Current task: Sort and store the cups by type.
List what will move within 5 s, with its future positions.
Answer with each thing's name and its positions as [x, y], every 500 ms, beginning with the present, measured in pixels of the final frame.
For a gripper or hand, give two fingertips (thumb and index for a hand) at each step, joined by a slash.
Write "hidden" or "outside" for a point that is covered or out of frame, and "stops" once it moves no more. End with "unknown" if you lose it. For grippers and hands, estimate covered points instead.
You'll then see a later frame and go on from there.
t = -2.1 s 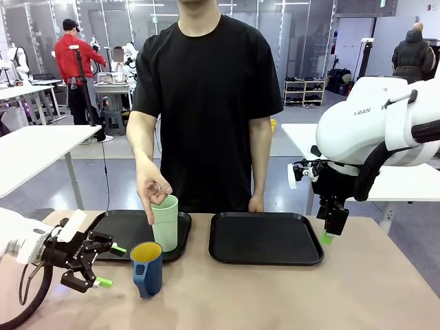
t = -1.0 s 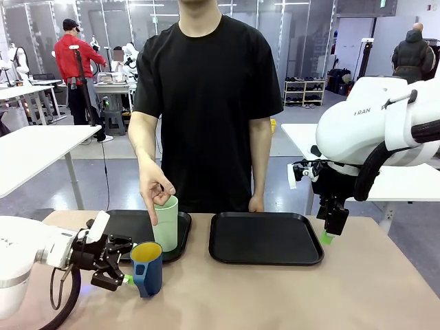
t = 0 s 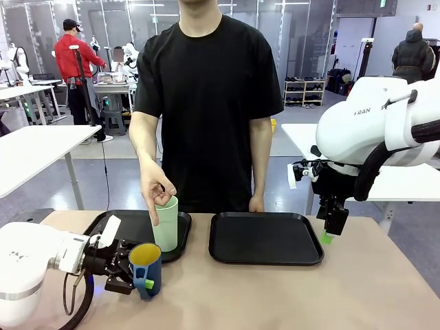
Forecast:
blue mug with yellow interior: [146, 270] [149, 267] [157, 260] [167, 252] [169, 255] [180, 257] [200, 256] [204, 245] [204, 242] [203, 236] [203, 238]
hand on the left: [173, 193]/[155, 225] [173, 192]/[155, 223] [171, 186]/[157, 213] [164, 172]/[159, 178] [160, 198]/[156, 206] [159, 208]/[155, 217] stops
robot's left gripper: [152, 287]/[157, 263] [159, 276]/[160, 267] [167, 272]/[169, 252] [176, 264]/[176, 244] [175, 268]/[175, 248] [191, 267]/[188, 248] [215, 269]/[209, 249] [217, 252]/[209, 235] [216, 254]/[210, 237] [218, 248]/[212, 232] [216, 242]/[209, 228]

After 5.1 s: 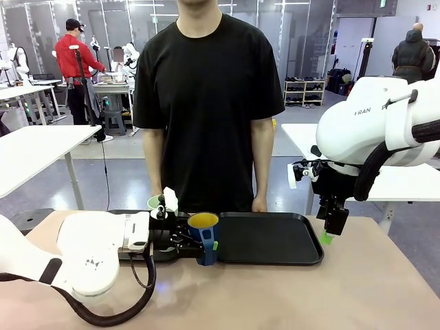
blue mug with yellow interior: [203, 239] [195, 255] [178, 263] [162, 267] [159, 267] [156, 268] stops
robot's left gripper: [216, 245]/[210, 229] [211, 264]/[207, 246] [181, 277]/[179, 259] [171, 279]/[170, 261] [163, 285]/[162, 265] [151, 293]/[153, 269] [140, 288]/[143, 262] [115, 276]/[119, 250] [56, 277]/[67, 248] [37, 279]/[50, 250] [27, 287]/[44, 257]

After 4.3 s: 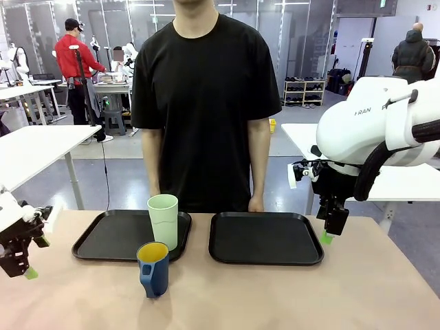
robot's left gripper: [31, 279]/[45, 250] [36, 284]/[51, 255] [17, 270]/[33, 243] [31, 245]/[42, 220] [35, 254]/[47, 228] [29, 298]/[51, 268] [69, 289]/[91, 260] [97, 274]/[110, 248] [104, 274]/[115, 247] [120, 259]/[129, 233] [124, 271]/[133, 243]

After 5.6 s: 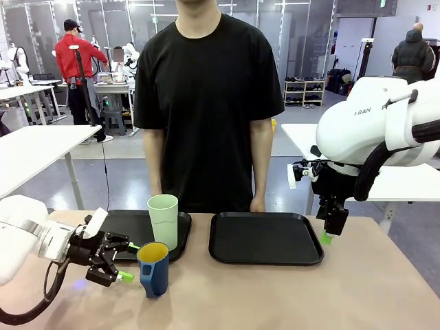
blue mug with yellow interior: [153, 269] [153, 269] [153, 269] [154, 269] [156, 269] [170, 269] [193, 264] [207, 254] [216, 243] [235, 226] [249, 225]
robot's left gripper: [131, 278]/[139, 252] [138, 284]/[146, 257] [146, 282]/[155, 257] [155, 285]/[164, 259] [162, 279]/[168, 260] [171, 282]/[177, 262] [208, 272]/[209, 253] [208, 272]/[209, 253] [224, 262]/[222, 245] [245, 231]/[236, 217] [266, 229]/[256, 215]

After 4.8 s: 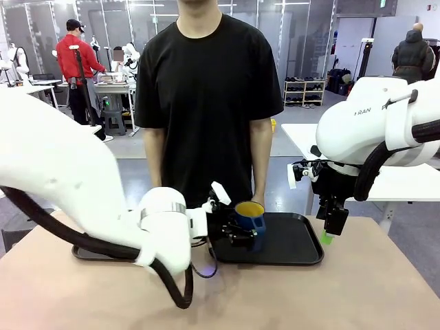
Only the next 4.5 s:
blue mug with yellow interior: [250, 225] [247, 225] [245, 224] [246, 228] [246, 231] stops
robot's left gripper: [259, 229]/[250, 214] [261, 231]/[250, 217] [256, 225]/[245, 212] [258, 231]/[247, 219] [259, 234]/[247, 222] [259, 239]/[244, 222] [253, 237]/[239, 220] [249, 238]/[234, 221] [238, 241]/[224, 223] [224, 256]/[210, 235]

